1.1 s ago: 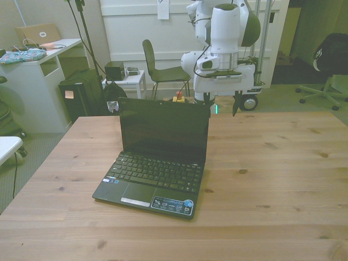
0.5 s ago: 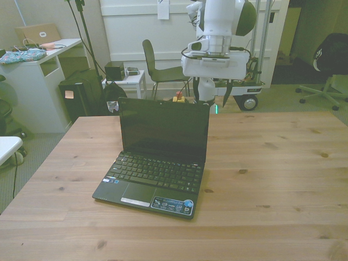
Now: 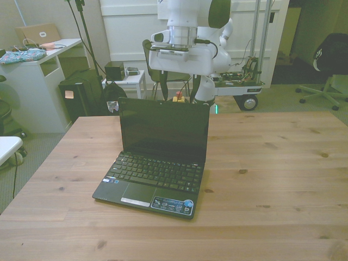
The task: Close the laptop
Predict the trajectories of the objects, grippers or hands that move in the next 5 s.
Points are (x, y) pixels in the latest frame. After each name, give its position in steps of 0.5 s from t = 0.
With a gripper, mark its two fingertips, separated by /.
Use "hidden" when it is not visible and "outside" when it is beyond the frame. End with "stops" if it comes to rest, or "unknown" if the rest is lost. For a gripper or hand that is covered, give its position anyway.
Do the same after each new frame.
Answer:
black laptop: (154, 158) (154, 158) (154, 158) (154, 158) (154, 158) (153, 160) (152, 165) (151, 172) (150, 180) stops
gripper: (169, 99)/(191, 102) (160, 102)/(182, 106) (161, 106)/(181, 109) (164, 105)/(177, 107) (166, 104)/(167, 104) (153, 110)/(153, 110) (138, 121)/(138, 121) (127, 134)/(127, 134) (117, 146)/(117, 146) (104, 160)/(104, 160) (109, 134)/(109, 134)

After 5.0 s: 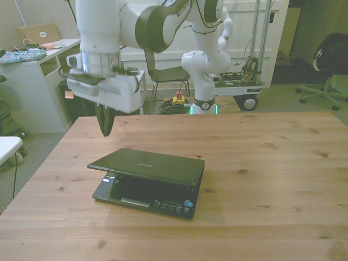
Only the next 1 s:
gripper: (109, 134)/(109, 134) (115, 161)/(115, 161) (113, 185)/(113, 185)

